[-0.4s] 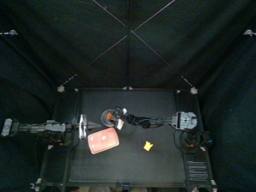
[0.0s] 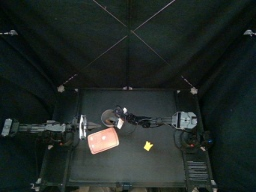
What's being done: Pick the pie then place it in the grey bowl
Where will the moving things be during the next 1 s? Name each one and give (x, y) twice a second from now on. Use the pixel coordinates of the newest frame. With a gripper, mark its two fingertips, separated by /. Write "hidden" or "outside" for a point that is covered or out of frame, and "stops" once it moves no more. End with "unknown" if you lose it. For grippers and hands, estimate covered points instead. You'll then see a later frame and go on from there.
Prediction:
right gripper: (112, 112)/(108, 120) (117, 113)/(114, 122) (125, 116)/(123, 124)

